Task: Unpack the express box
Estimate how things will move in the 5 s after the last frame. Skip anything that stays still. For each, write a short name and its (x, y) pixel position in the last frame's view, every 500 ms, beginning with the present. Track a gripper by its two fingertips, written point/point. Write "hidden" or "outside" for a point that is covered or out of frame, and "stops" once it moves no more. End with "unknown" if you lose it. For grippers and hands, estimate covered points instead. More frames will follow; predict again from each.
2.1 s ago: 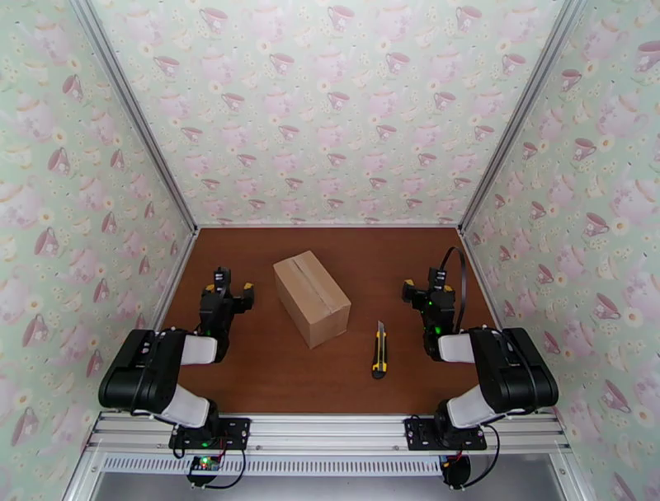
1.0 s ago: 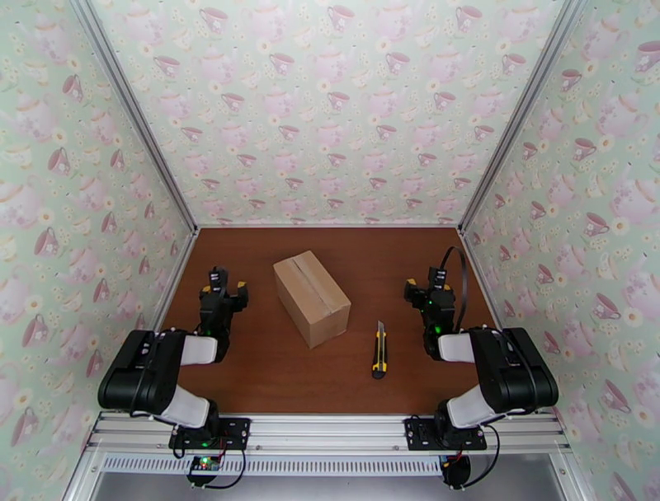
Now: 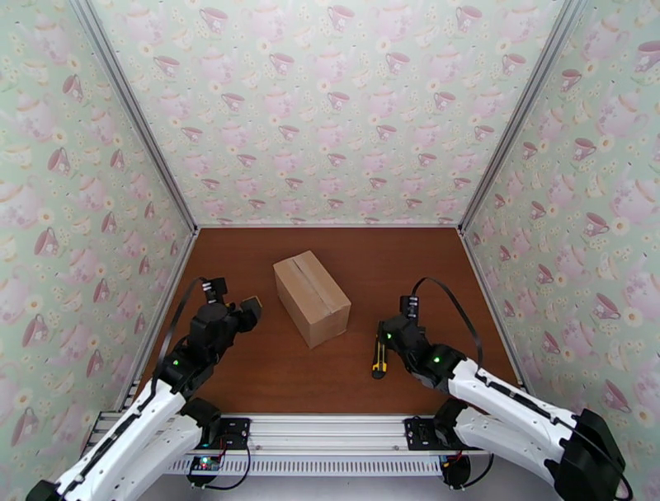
yellow and black utility knife: (379, 352) (379, 352) (379, 352) (379, 350) (378, 343) (377, 335) (373, 319) (355, 295) (334, 283) stops
left gripper: (231, 305)/(258, 300) (242, 304)/(267, 302) (243, 304)/(268, 302) (244, 304)/(270, 302) (245, 301)/(271, 300) (245, 299)/(273, 299) (258, 291)/(284, 292) (291, 271)/(312, 273) (310, 267)/(329, 269) (316, 265)/(330, 264) (317, 266)/(330, 262)
right gripper: (382, 326)/(417, 330) (366, 349)/(395, 353) (367, 353)/(393, 355) (367, 354)/(390, 356) (368, 346)/(388, 348) (370, 339)/(385, 340) (368, 323)/(381, 322) (352, 304)/(365, 300) (330, 292)/(343, 287) (326, 290)/(340, 285) (324, 290)/(341, 283)

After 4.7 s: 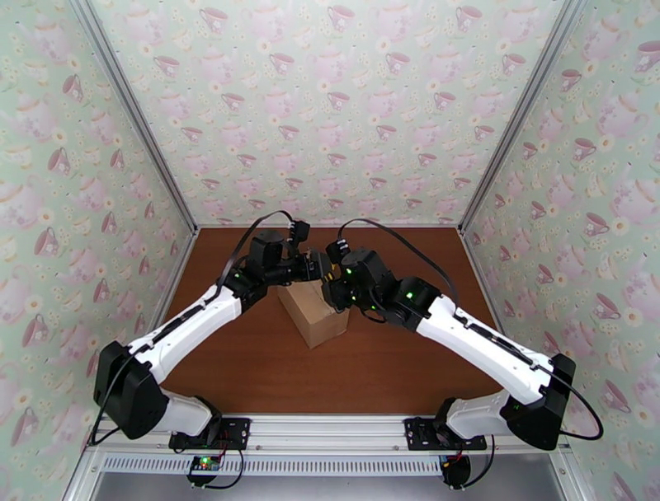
yellow and black utility knife: (330, 280) (329, 280) (327, 280) (325, 277) (322, 273) (323, 271) (325, 270) (325, 271) (326, 271) (344, 278) (361, 298)
left gripper: (318, 265)/(330, 263) (317, 266)/(330, 261) (316, 268)/(329, 259) (311, 269)/(324, 256) (304, 271)/(315, 252) (303, 271)/(316, 250) (304, 270)/(318, 249) (303, 272)/(318, 249) (301, 278)/(318, 248) (293, 274)/(305, 246) (282, 266)/(293, 242)
right gripper: (326, 290)/(339, 285) (323, 291)/(341, 282) (321, 292)/(344, 280) (320, 290)/(344, 277) (320, 286)/(344, 274) (318, 283)/(341, 271) (317, 281)/(338, 269) (317, 282)/(334, 271) (318, 282)/(332, 271) (338, 288)/(351, 280) (356, 307)/(369, 301)

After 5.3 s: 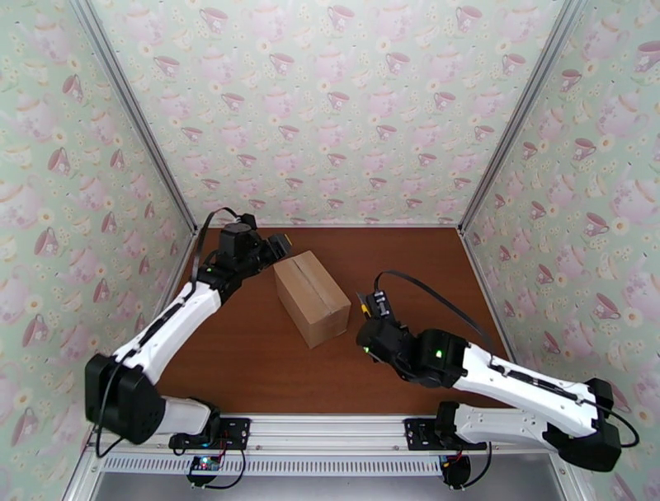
yellow and black utility knife: (371, 323) (364, 333) (360, 333) (357, 334) (360, 336) (358, 337) (359, 336) (357, 335) stops
right gripper: (365, 329)/(378, 325) (358, 338)/(371, 334) (354, 339)/(368, 335) (351, 339)/(364, 335) (354, 341)/(367, 337) (352, 342)/(365, 338) (353, 341)/(366, 337) (351, 340)/(364, 336) stops

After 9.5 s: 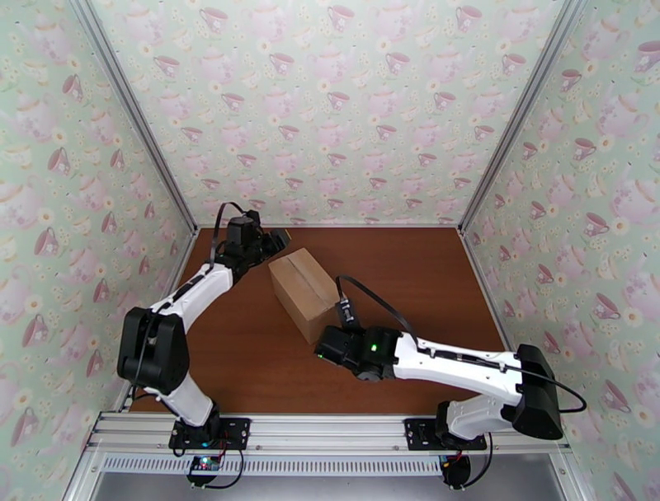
yellow and black utility knife: (341, 331) (343, 330) (345, 329) (347, 327) (348, 324) (349, 322) stops
left gripper: (276, 254)/(289, 234) (281, 252)/(292, 237) (286, 251)/(296, 239) (291, 250)/(300, 241) (294, 250)/(304, 241) (298, 248)/(308, 240) (298, 241)/(307, 234) (292, 225)/(300, 220) (276, 251)/(285, 248) (285, 295)/(294, 295) (295, 311)/(303, 312)
right gripper: (335, 336)/(349, 332) (337, 335)/(350, 331) (339, 334)/(352, 330) (341, 332)/(354, 328) (342, 329)/(356, 325) (342, 327)/(356, 323) stops

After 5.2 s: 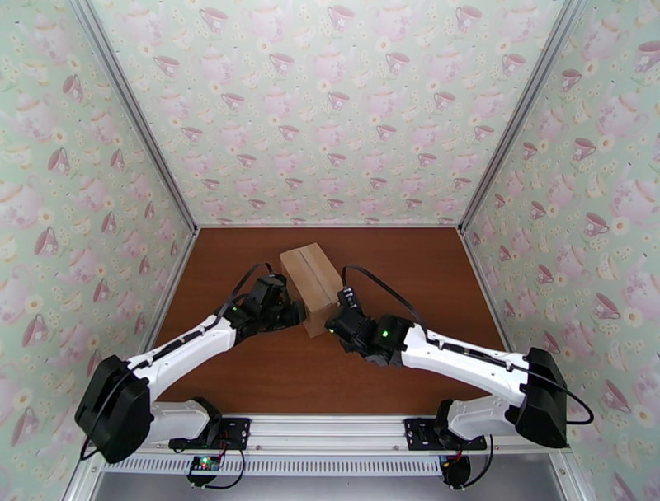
brown cardboard box: (313, 290) (317, 288) (317, 288) (319, 288) (321, 287) (322, 286) (323, 286) (324, 286) stops
yellow and black utility knife: (348, 319) (345, 319) (344, 320) (340, 324) (336, 326) (332, 327) (331, 328) (331, 328) (333, 330) (350, 337) (378, 317)
left gripper: (297, 309)/(305, 310) (299, 308)/(307, 309) (301, 308)/(309, 309) (303, 309)/(311, 310) (300, 304)/(309, 305) (298, 298)/(306, 299) (302, 282)/(310, 283) (307, 270)/(315, 271) (309, 268)/(318, 269) (309, 266)/(317, 267) (302, 269)/(310, 271)
right gripper: (341, 324)/(355, 320) (339, 324)/(353, 320) (338, 325)/(352, 321) (334, 329)/(348, 325) (330, 331)/(343, 327) (326, 333)/(339, 328) (325, 333)/(338, 329) (325, 333)/(339, 329) (327, 335)/(340, 331) (345, 342)/(358, 338) (372, 324)/(386, 321)

